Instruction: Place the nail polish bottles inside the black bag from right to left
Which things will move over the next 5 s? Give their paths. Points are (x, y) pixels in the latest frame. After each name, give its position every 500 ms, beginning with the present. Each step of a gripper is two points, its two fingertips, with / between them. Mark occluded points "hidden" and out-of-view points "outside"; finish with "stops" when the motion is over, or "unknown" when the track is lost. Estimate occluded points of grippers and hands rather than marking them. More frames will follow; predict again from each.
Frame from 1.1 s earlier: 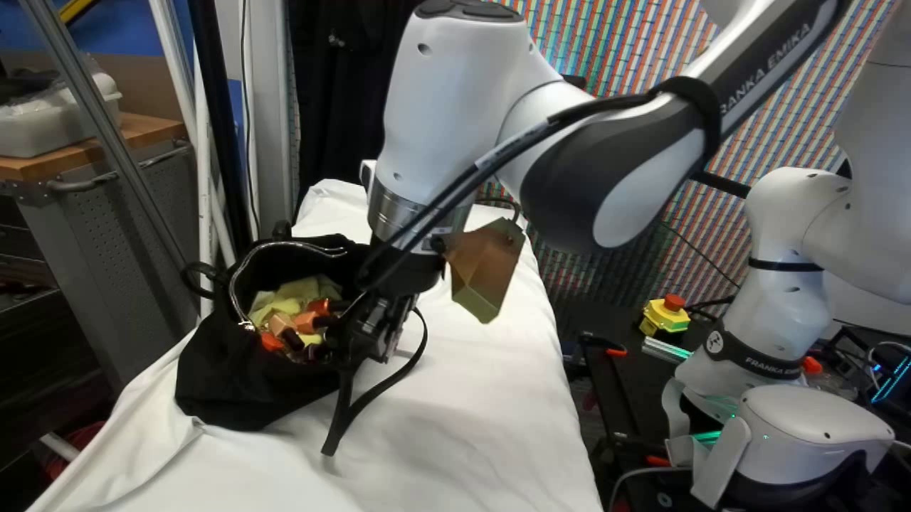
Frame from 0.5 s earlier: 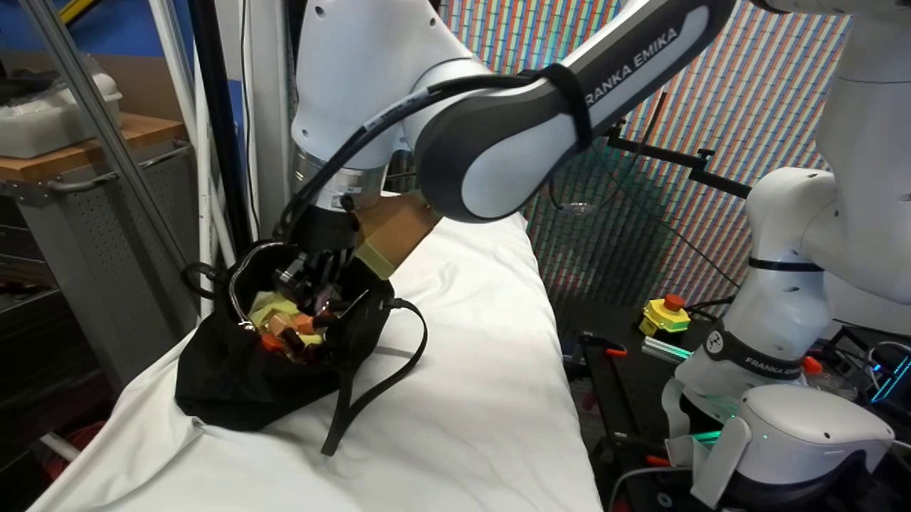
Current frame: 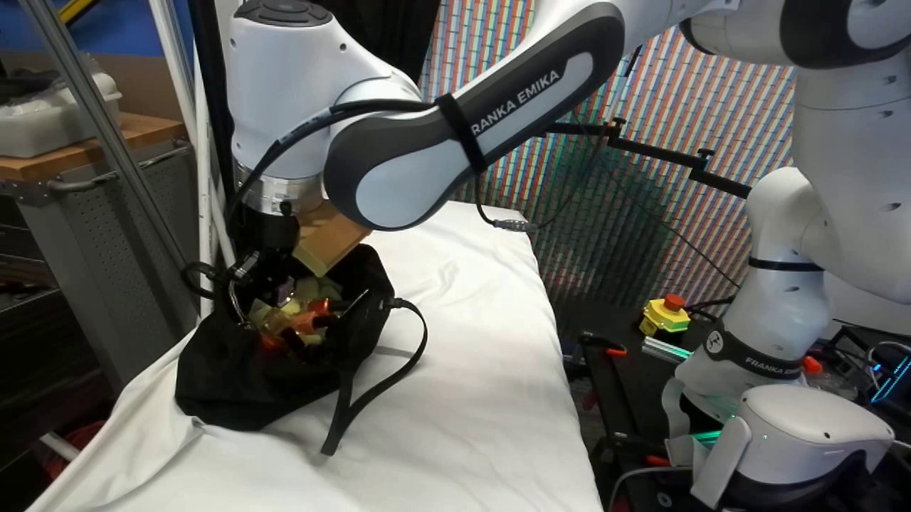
mauve nail polish bottle: (285, 293) (268, 313) (265, 317) hidden hidden hidden (280, 348) stops
gripper: (290, 284)/(269, 302) (287, 270)/(245, 305) (288, 273)/(244, 312) (317, 309)/(272, 360) (368, 390)/(326, 470) (403, 433)/outside (410, 469)/outside (412, 494)/outside outside outside outside

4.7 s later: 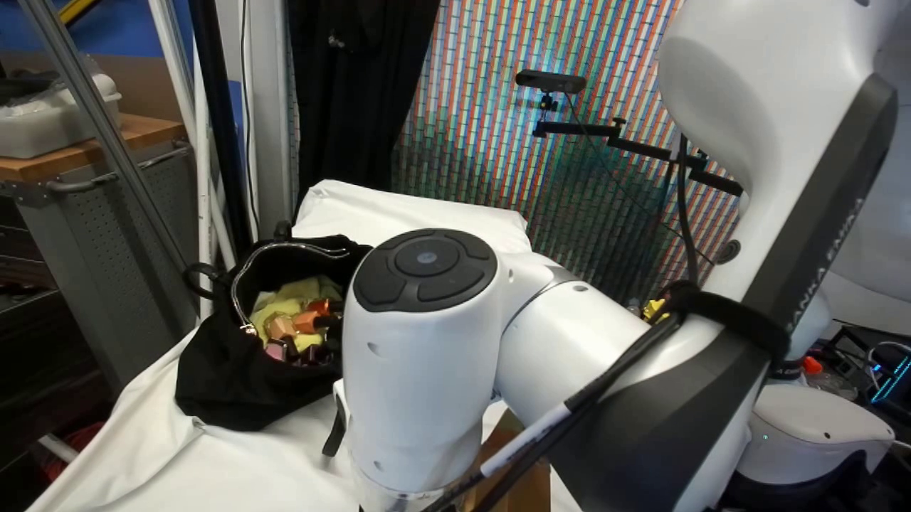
gripper: outside outside outside (391, 499)/outside (351, 398)/(333, 426) (321, 309)/(301, 326) (303, 270)/(283, 283) (290, 269)/(264, 287) (295, 263)/(252, 295) (322, 294)/(292, 335) (427, 311)/(420, 356)

